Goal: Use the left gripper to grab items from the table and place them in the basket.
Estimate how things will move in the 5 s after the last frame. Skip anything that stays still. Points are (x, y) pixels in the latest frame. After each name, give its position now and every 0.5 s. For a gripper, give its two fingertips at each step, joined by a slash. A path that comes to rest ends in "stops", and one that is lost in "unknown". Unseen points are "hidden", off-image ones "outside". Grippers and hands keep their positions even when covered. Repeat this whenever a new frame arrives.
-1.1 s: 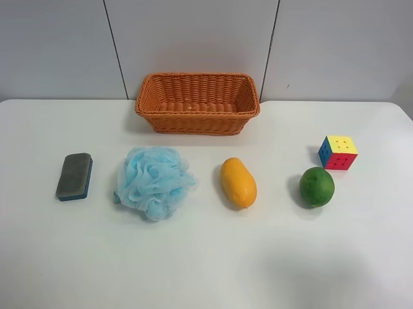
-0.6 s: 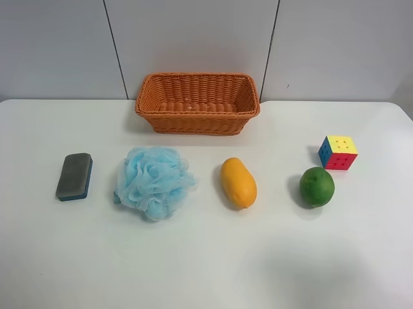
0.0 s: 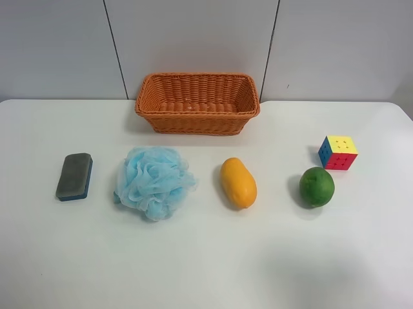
light blue bath pouf: (154, 183) (154, 183) (154, 183) (154, 183) (152, 181) (149, 177) (146, 174) (158, 120) (180, 79) (199, 78) (205, 86)
black robot gripper: outside outside (34, 138)/(101, 140) (84, 159)/(144, 162) (119, 171)/(168, 174) (125, 169)/(163, 171) (132, 167)/(159, 168) (142, 113)/(171, 113) (164, 73)/(192, 72) (189, 74)/(209, 72) (191, 85)/(213, 83)

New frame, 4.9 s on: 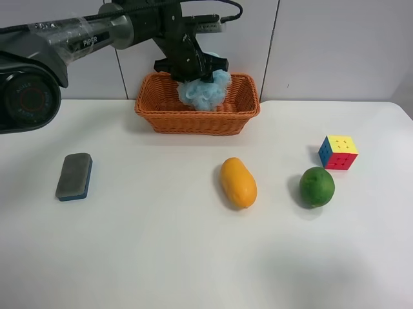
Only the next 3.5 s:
light blue bath pouf: (204, 84) (209, 93) stops
black robot gripper: (192, 85)/(212, 83) (180, 85)/(221, 81) (133, 51)/(185, 52) (75, 32)/(134, 40) (0, 160)/(21, 160) outside outside outside

